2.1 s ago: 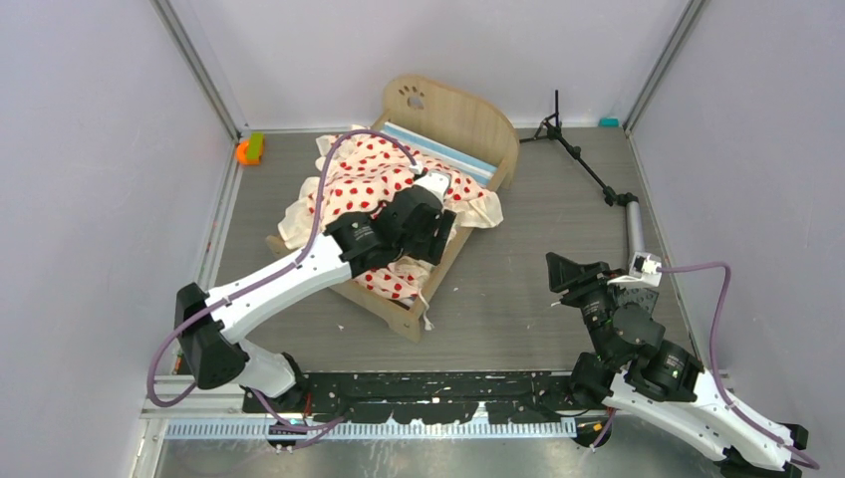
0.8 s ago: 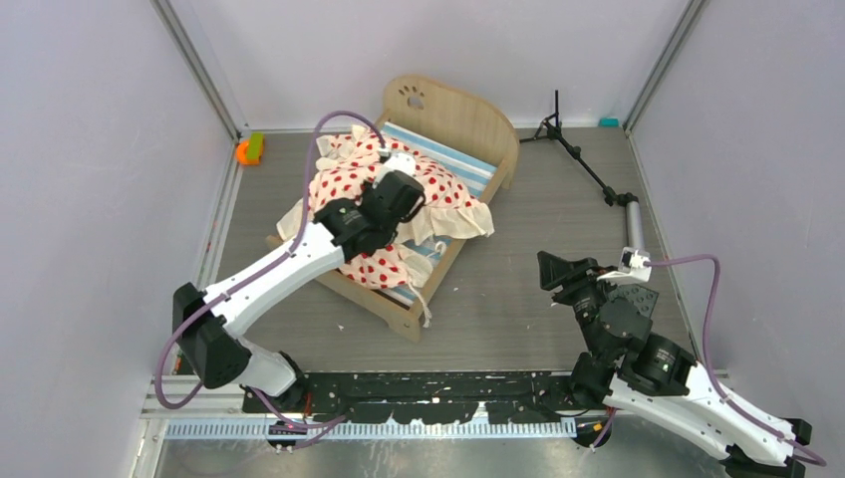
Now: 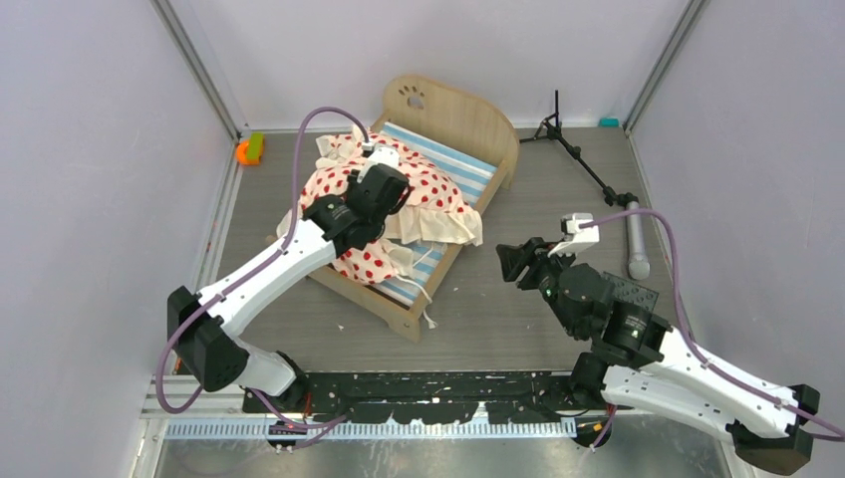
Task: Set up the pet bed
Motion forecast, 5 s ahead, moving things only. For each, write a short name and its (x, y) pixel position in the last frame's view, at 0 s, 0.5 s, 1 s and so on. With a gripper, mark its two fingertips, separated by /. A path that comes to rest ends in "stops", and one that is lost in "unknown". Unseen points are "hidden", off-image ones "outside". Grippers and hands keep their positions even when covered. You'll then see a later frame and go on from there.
robot's left gripper: (353, 205)/(365, 208) (349, 214)/(380, 221) (351, 206)/(384, 212) (380, 211)/(405, 219) (418, 229)/(437, 238) (433, 240)/(443, 245) (423, 239)/(444, 247) (420, 243)/(448, 253) (428, 250)/(456, 259) (422, 253)/(452, 263) (436, 260)/(450, 265)
robot's right gripper: (498, 246)/(518, 245) (492, 251)/(512, 249) (457, 231)/(472, 229) (426, 208)/(453, 208) (433, 196)/(437, 196) (429, 180)/(430, 180) (430, 162)/(430, 162) stops

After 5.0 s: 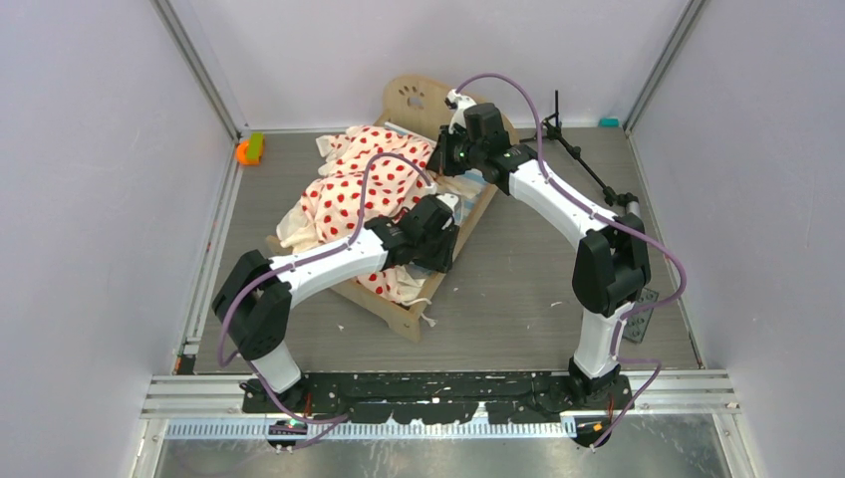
wooden pet bed with striped mattress: (400, 207) (400, 207) (400, 207) (400, 207) (399, 207) (395, 200) (396, 204) (397, 210) (398, 203) (399, 196) (400, 188)
robot's left gripper: (438, 261)/(450, 265) (444, 264)/(453, 267) (445, 270)/(465, 276) (446, 272)/(459, 277) (441, 271)/(446, 273) (439, 259)/(443, 261) (439, 276)/(444, 278) (440, 271)/(454, 278) (442, 272)/(446, 274) (442, 248)/(446, 249) (428, 226)/(433, 227)
robot's right gripper: (428, 166)/(428, 166) (427, 166)/(427, 166) (427, 166)/(427, 166) (425, 166)/(429, 166) (435, 156)/(463, 151) (491, 210)/(519, 212) (500, 225)/(529, 229) (501, 230)/(529, 234) (501, 232)/(529, 236) (499, 237)/(517, 245) (474, 228)/(479, 238)

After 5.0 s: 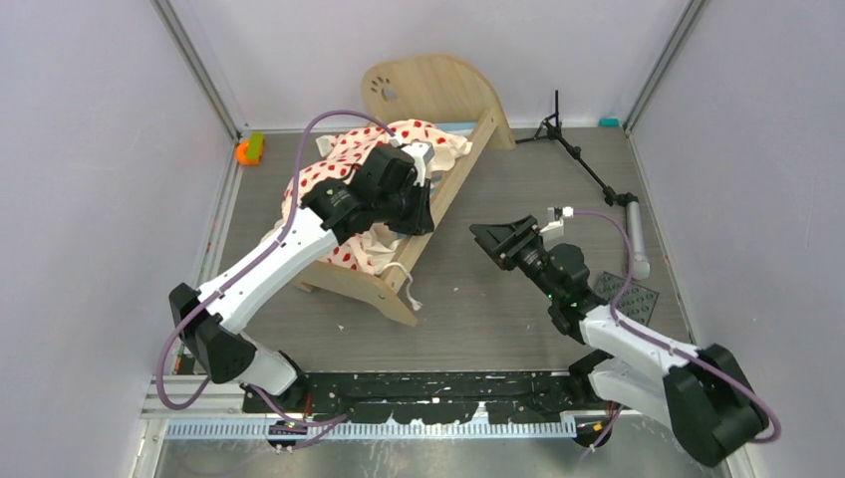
wooden pet bed with striped mattress: (400, 188) (400, 188) (400, 187) (400, 186) (400, 186) (400, 186) (400, 186) (400, 186) (400, 186) (397, 195) (396, 212)
robot's left gripper: (428, 225)/(433, 226) (427, 223)/(432, 224) (426, 222)/(431, 223) (425, 220)/(430, 221) (426, 220)/(431, 221) (427, 220)/(432, 221) (427, 220)/(432, 221) (427, 220)/(431, 220) (427, 220)/(432, 221) (425, 238)/(430, 239) (421, 270)/(424, 273)
robot's right gripper: (472, 227)/(477, 236) (445, 225)/(445, 233) (437, 225)/(437, 231) (432, 228)/(432, 234) (430, 229)/(429, 235) (424, 227)/(423, 232) (422, 225)/(422, 225) (430, 243)/(430, 243) (438, 262)/(439, 263) (469, 274)/(483, 280) (498, 270)/(515, 275)

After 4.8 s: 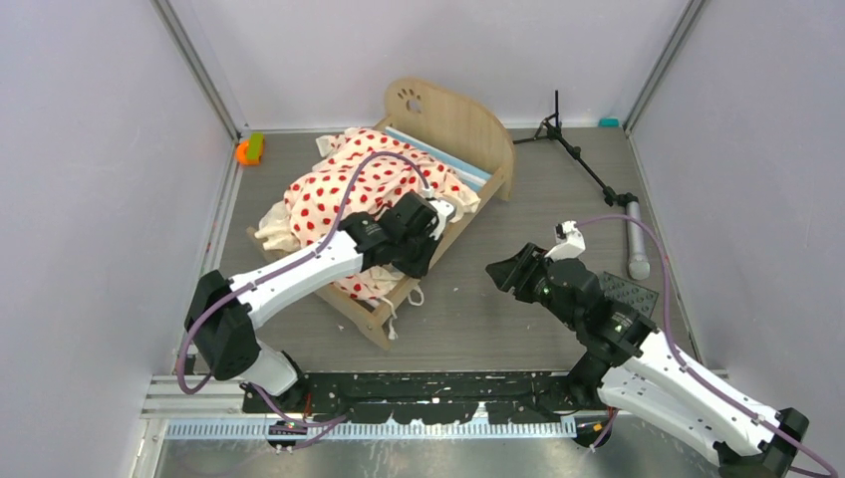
wooden pet bed with striped mattress: (389, 210) (412, 215) (437, 204) (441, 195) (441, 194) (440, 189) (440, 184) stops
red polka-dot ruffled blanket: (366, 209) (387, 206) (413, 190) (416, 184) (415, 183) (413, 180) (411, 177) stops
robot's left gripper: (422, 269)/(426, 271) (426, 285)/(429, 289) (427, 273)/(429, 278) (419, 246)/(428, 263) (383, 267)/(403, 275) (359, 293)/(378, 293) (354, 271)/(373, 270) (358, 300)/(378, 298) stops
robot's right gripper: (489, 267)/(504, 272) (513, 271)/(531, 276) (513, 277)/(534, 281) (493, 289)/(522, 289) (463, 298)/(490, 291) (438, 304)/(460, 293) (423, 302)/(444, 288) (405, 302)/(422, 279) (401, 294)/(411, 279) (405, 296)/(417, 281) (405, 292)/(405, 292)

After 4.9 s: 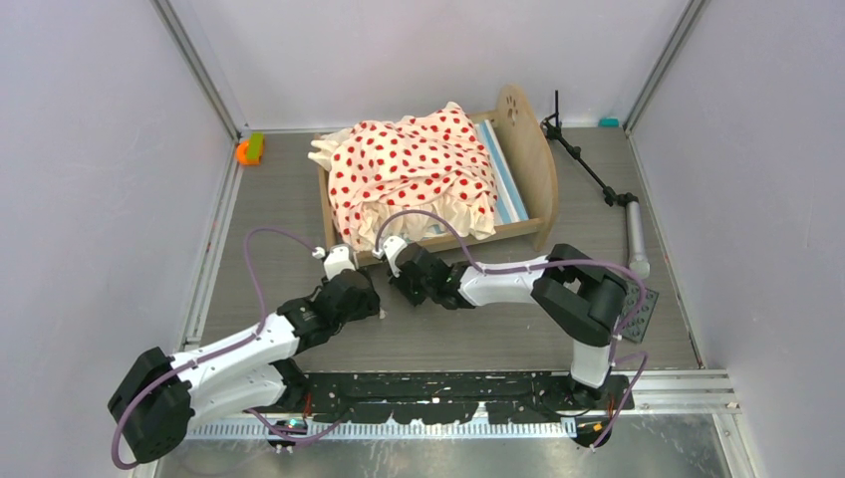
robot's left gripper: (357, 301)/(377, 297) (361, 305)/(380, 302) (380, 300)/(386, 299) (366, 313)/(367, 312) (336, 315)/(337, 315) (321, 306)/(322, 305) (321, 296)/(322, 296) (302, 298)/(303, 298) (310, 302)/(311, 302) (327, 316)/(328, 315) (328, 315)/(329, 315)
robot's right gripper: (404, 291)/(405, 290) (413, 320)/(413, 320) (413, 320)/(413, 320) (411, 320)/(411, 320) (390, 329)/(390, 329) (381, 336)/(381, 336) (393, 307)/(393, 307) (377, 286)/(377, 286) (365, 318)/(365, 318) stops

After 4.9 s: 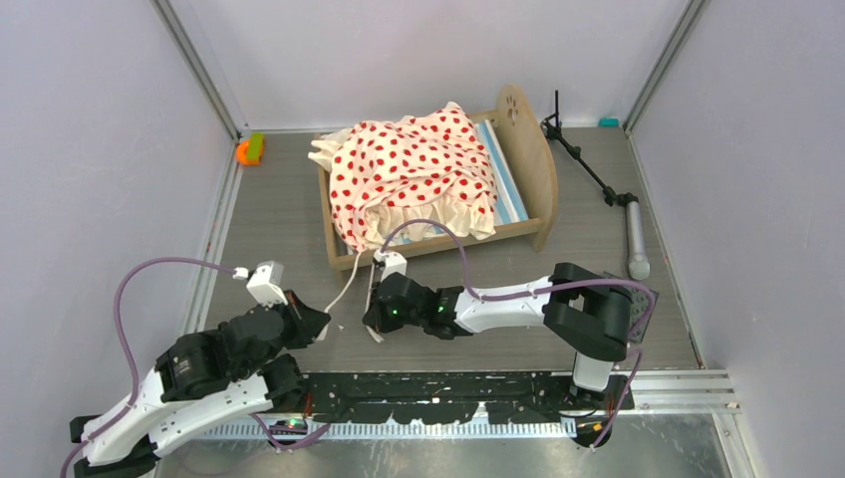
robot's left gripper: (328, 315)/(329, 315) (336, 320)/(337, 320) (348, 321)/(348, 321) (374, 312)/(375, 312) (373, 300)/(373, 300) (368, 306)/(384, 293) (348, 286)/(363, 277) (356, 291)/(373, 285) (355, 283)/(364, 279) (353, 281)/(358, 280) (350, 284)/(367, 278)
robot's right gripper: (366, 320)/(366, 320) (364, 323)/(373, 321) (390, 299)/(408, 296) (430, 296)/(448, 293) (445, 293)/(464, 290) (452, 294)/(471, 291) (456, 294)/(474, 292) (458, 297)/(476, 295) (444, 309)/(461, 303) (422, 340)/(432, 324) (394, 323)/(396, 315)

